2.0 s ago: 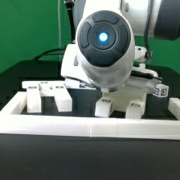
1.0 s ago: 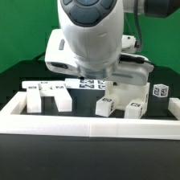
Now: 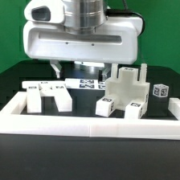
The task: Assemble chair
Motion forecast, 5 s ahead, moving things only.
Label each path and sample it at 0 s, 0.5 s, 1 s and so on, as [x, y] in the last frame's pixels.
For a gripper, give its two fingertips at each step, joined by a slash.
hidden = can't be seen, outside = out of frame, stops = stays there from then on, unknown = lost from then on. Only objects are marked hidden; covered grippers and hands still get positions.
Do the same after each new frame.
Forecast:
gripper: [65, 77]/[98, 79] [53, 72]/[86, 74] [41, 74]/[71, 74] [36, 75]/[65, 74] [47, 84]/[74, 82] [47, 87]/[74, 85] [50, 93]/[76, 90] [49, 99]/[75, 96] [50, 103]/[76, 100] [58, 102]/[70, 100] [58, 102]/[69, 100]

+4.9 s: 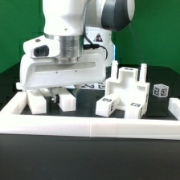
white chair backrest with legs: [47, 95] [47, 92] [51, 72] [53, 69] [66, 61] [80, 56] [95, 52] [104, 52] [115, 53] [124, 54] [127, 57]
gripper: [58, 102]/[69, 100] [58, 97]/[69, 95] [63, 77]/[75, 76] [64, 73]/[76, 72] [73, 67]/[85, 67] [77, 64]/[89, 65] [98, 54]/[110, 55] [107, 55]/[120, 55] [119, 54]/[132, 54] [131, 57]/[144, 58] [132, 60]/[146, 60]

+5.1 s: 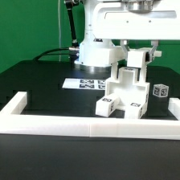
white chair backrest with legs: [127, 57] [128, 57] [128, 57] [129, 57] [129, 57] [129, 58] [130, 58] [129, 61] [127, 65] [124, 71] [120, 75]
white chair seat with legs: [124, 93] [124, 93] [124, 93] [124, 93] [124, 93] [124, 92] [124, 92] [123, 92] [122, 92] [120, 91] [117, 92]
gripper: [132, 60]/[146, 60] [133, 60]/[146, 60] [134, 60]/[148, 60] [134, 60]/[148, 61] [134, 60]/[148, 61] [135, 60]/[148, 61] [135, 61]/[148, 61] [135, 64]/[148, 64] [133, 67]/[146, 68] [130, 74]/[143, 75] [126, 81]/[139, 82]

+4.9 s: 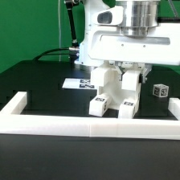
gripper: [126, 80]/[139, 81] [126, 81]/[139, 82] [120, 81]/[146, 83] [119, 75]/[149, 77] [129, 50]/[158, 51] [148, 50]/[174, 51] [146, 50]/[172, 51] [158, 54]/outside [157, 60]/outside [156, 61]/[177, 66] [157, 69]/[177, 74]

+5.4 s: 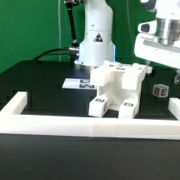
white cube nut with markers: [161, 91] [161, 91] [161, 91] [162, 87] [161, 75] [158, 54] [154, 51] [149, 52] [146, 52] [143, 52] [141, 53]
gripper: [154, 76]/[174, 82] [152, 82]/[171, 90] [154, 85]/[171, 91] [158, 86]/[166, 90] [161, 70]/[170, 73] [153, 49]/[163, 51] [152, 46]/[163, 47] [142, 47]/[154, 49] [140, 48]/[153, 49] [135, 48]/[148, 49] [135, 48]/[148, 49]

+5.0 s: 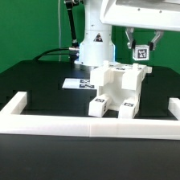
white cube nut with markers: [141, 53] [139, 55] [138, 57] [136, 58] [135, 59] [135, 60] [135, 60] [135, 60] [136, 60] [137, 60] [139, 60]
gripper: [135, 48]/[148, 49] [134, 50]/[146, 51] [132, 52]/[144, 53] [131, 53]/[143, 54] [130, 55]/[142, 56] [130, 55]/[142, 57] [130, 55]/[142, 57] [130, 55]/[142, 57] [130, 55]/[143, 57] [131, 54]/[143, 57] [134, 55]/[144, 57]

